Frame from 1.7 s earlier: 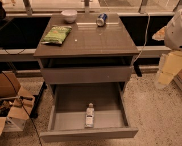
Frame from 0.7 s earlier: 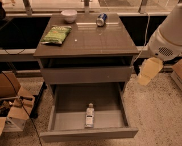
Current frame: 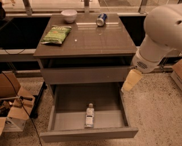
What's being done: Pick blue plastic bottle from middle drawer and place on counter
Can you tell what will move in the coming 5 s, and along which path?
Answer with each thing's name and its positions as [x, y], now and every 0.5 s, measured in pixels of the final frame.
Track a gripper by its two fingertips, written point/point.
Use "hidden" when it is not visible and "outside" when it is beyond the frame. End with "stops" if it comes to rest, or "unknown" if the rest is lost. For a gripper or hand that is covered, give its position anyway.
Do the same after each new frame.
robot gripper with yellow fingers: [124, 91]/[134, 60] [120, 94]/[132, 66] [118, 94]/[130, 66] [106, 96]/[123, 75] [93, 101]/[117, 85] [86, 108]/[113, 97] [83, 111]/[111, 102] [83, 110]/[110, 104] [83, 107]/[109, 107] [82, 108]/[107, 111] [83, 111]/[106, 114]

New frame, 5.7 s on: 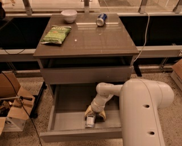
clear plastic bottle with blue label: [91, 116] [92, 116] [95, 113] [99, 108] [110, 103] [124, 89] [133, 68] [132, 67] [128, 60] [121, 48] [117, 35]
robot gripper with yellow fingers: [85, 117]/[105, 119] [87, 118]/[100, 119] [89, 113]/[100, 115] [94, 107]/[103, 110] [104, 102]/[112, 105] [117, 90]/[124, 91] [125, 70]/[131, 71] [124, 69]/[130, 70] [121, 61]/[127, 62] [113, 49]/[120, 50] [109, 37]/[115, 38]

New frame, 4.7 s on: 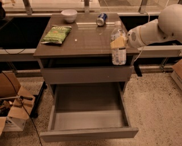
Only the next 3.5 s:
clear plastic bottle with blue label: [119, 44] [116, 31] [112, 22] [110, 19] [109, 21] [109, 24] stops
robot gripper with yellow fingers: [111, 46]/[117, 46] [108, 33]/[114, 34] [104, 24]/[109, 25] [102, 21]/[107, 22] [102, 23]/[108, 23] [102, 25]/[109, 24] [103, 27]/[110, 25] [101, 27]/[111, 24]

